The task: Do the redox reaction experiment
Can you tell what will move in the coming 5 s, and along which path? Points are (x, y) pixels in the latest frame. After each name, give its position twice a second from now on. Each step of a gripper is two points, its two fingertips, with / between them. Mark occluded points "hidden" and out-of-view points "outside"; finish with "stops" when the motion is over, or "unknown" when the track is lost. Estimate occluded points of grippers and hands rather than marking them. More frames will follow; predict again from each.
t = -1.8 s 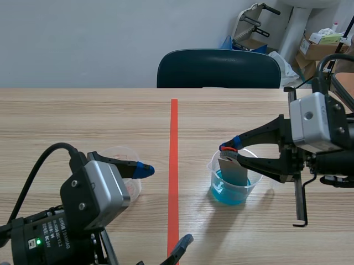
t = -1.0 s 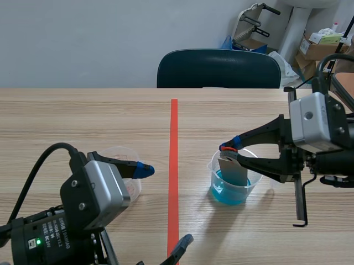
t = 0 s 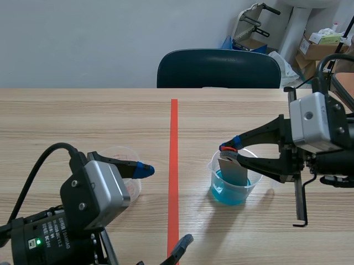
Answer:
metal strip with red tape tab: (233, 171) (233, 171) (233, 170) (232, 170) (235, 165) (238, 153) (241, 134) (241, 118) (242, 97) (243, 86) (243, 86)
robot's right gripper: (225, 150)/(226, 149) (225, 150)/(226, 149) (225, 150)/(225, 149) (225, 149)/(225, 147) (228, 143)/(229, 141) (234, 127)/(235, 125) (243, 91)/(243, 90) (240, 59)/(241, 58) (245, 17)/(245, 16) (245, 9)/(245, 8) (245, 9)/(245, 8)

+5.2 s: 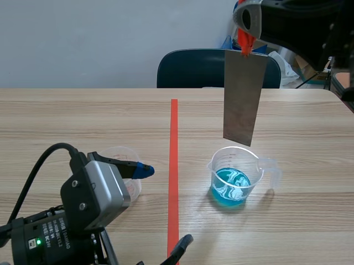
robot's left gripper: (150, 175)/(186, 232) (150, 175)/(186, 232) (150, 175)/(186, 232) (150, 175)/(186, 232) (150, 175)/(186, 232) (151, 173)/(187, 231) (152, 171)/(188, 230) (171, 167)/(171, 167) (194, 139)/(194, 139) (219, 142)/(219, 142) (223, 141)/(223, 141)

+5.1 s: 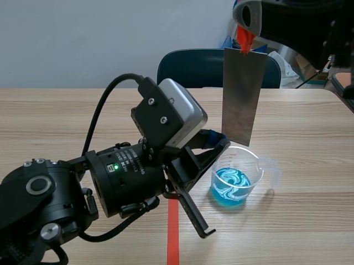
robot's left gripper: (223, 141)/(223, 141) (222, 141)/(222, 141) (178, 137)/(178, 137) (100, 139)/(100, 139) (31, 163)/(31, 163) outside/(11, 188) outside/(11, 217) outside/(9, 202) outside/(6, 193) outside/(7, 196) outside/(7, 196)

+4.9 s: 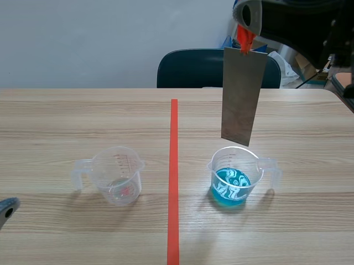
metal strip with red tape tab: (242, 84) (242, 84) (242, 84) (242, 84) (234, 80) (202, 77) (148, 82) (104, 89) (74, 98) stops
robot's right gripper: (245, 5)/(245, 4) (245, 5)/(245, 4) (245, 5)/(245, 4) (245, 5)/(245, 4) (240, 5)/(240, 4) outside (126, 7)/(126, 6) (64, 13)/(64, 12) (27, 26)/(28, 25) stops

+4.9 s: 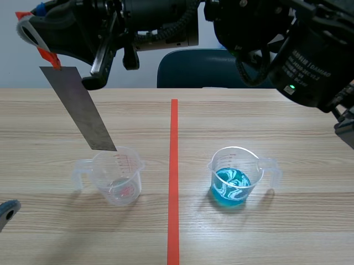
metal strip with red tape tab: (74, 98) (74, 98) (74, 98) (74, 98) (74, 98) (86, 99) (98, 113) (105, 128) (103, 151) (106, 159) (104, 161)
robot's right gripper: (27, 25)/(28, 24) (27, 25)/(28, 24) (27, 25)/(28, 24) (27, 25)/(28, 24) (27, 25)/(28, 24) (47, 31)/(47, 30) (60, 63)/(61, 62) (76, 71)/(77, 70) (74, 107)/(75, 106) (80, 120)/(80, 119) (77, 120)/(77, 119)

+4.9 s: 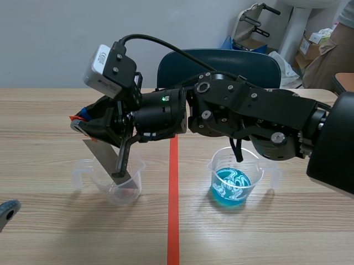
metal strip with red tape tab: (105, 159) (99, 169) (95, 174) (95, 174) (95, 174) (95, 174) (95, 174) (95, 174) (95, 174) (97, 178) (100, 184)
robot's right gripper: (77, 120)/(77, 119) (64, 144)/(83, 97) (53, 156)/(73, 102) (53, 156)/(73, 102) (53, 156)/(73, 102) (53, 156)/(73, 102) (53, 156)/(73, 102) (53, 156)/(73, 102) (53, 155)/(73, 102) (63, 148)/(86, 98) (88, 147)/(113, 89)

